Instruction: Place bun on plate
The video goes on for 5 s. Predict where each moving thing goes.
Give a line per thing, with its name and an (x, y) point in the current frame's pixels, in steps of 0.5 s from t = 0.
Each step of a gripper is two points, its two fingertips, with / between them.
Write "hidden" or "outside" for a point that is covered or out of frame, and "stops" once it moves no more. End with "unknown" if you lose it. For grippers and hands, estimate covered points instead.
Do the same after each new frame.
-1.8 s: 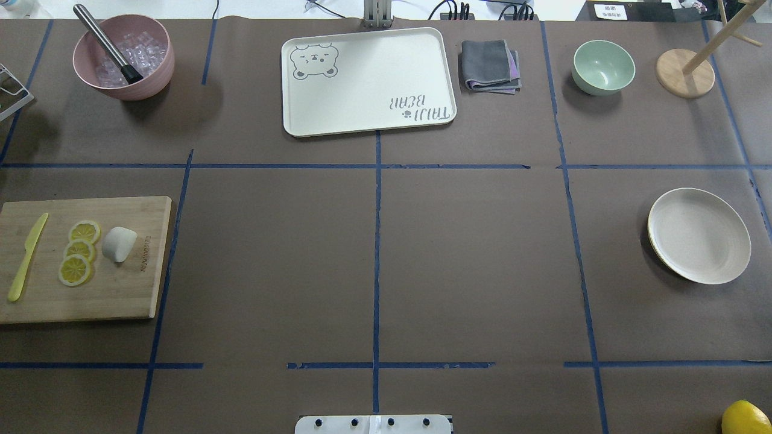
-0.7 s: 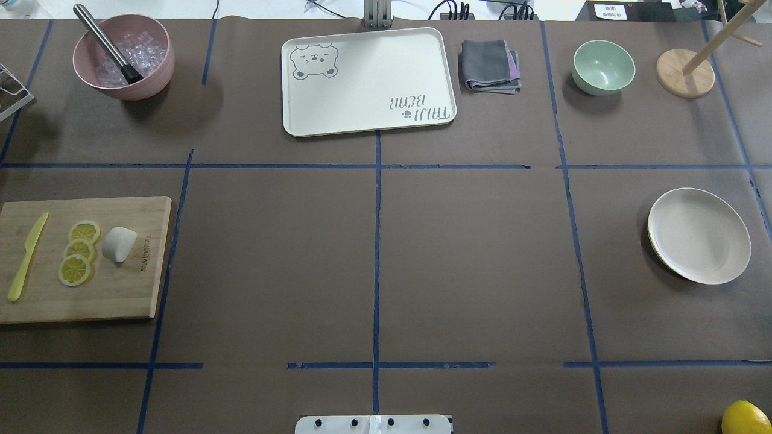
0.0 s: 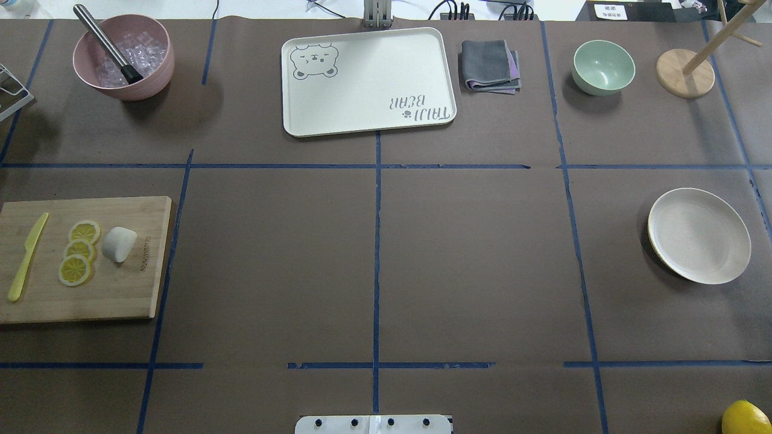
round cream plate: (698, 235) (698, 235) (698, 235) (698, 235) (690, 230) (668, 219) (647, 207) (535, 179) (429, 186) (398, 209) (378, 224)
robot's right gripper: outside (742, 199)/outside (713, 226)/(751, 235) (719, 237)/(754, 245) (725, 241)/(750, 247) (733, 244)/(736, 244) (702, 219)/(704, 219) (583, 194)/(585, 195) (467, 206)/(469, 206) (426, 226)/(428, 227) (421, 237)/(427, 239)

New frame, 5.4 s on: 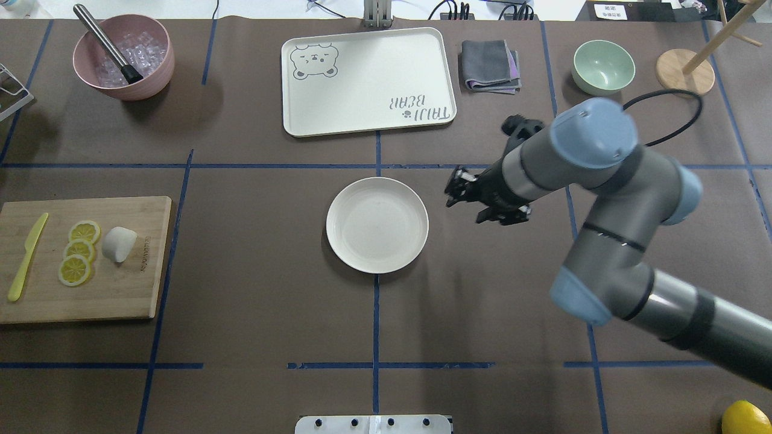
small white bun: (118, 244) (118, 244) (118, 244) (118, 244) (118, 244) (118, 244) (152, 232) (241, 224) (329, 241) hidden hidden
robot's left gripper: outside outside (60, 227)/(102, 242) (89, 240)/(132, 254) (98, 239)/(139, 253) (105, 240)/(139, 252) (132, 241)/(141, 243) (240, 219)/(246, 219) (348, 248)/(355, 247) (384, 245)/(391, 245) (382, 241)/(390, 240)
robot's right gripper: (445, 207)/(468, 220) (583, 163)/(626, 185) (679, 172)/(723, 185) (685, 176)/(730, 188) stops

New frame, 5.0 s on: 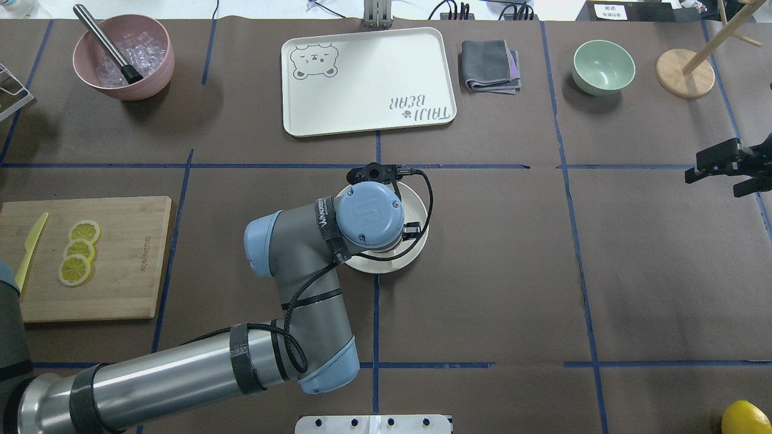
robot's left gripper: (382, 241)/(390, 241) (378, 238)/(390, 237) (363, 238)/(402, 235) (340, 224)/(387, 221) (204, 182)/(254, 190) outside/(33, 157) outside outside outside outside outside
robot's right gripper: (688, 179)/(732, 191) (687, 179)/(732, 191) (687, 179)/(732, 192) (689, 178)/(734, 191) (746, 165)/outside outside outside outside outside outside outside

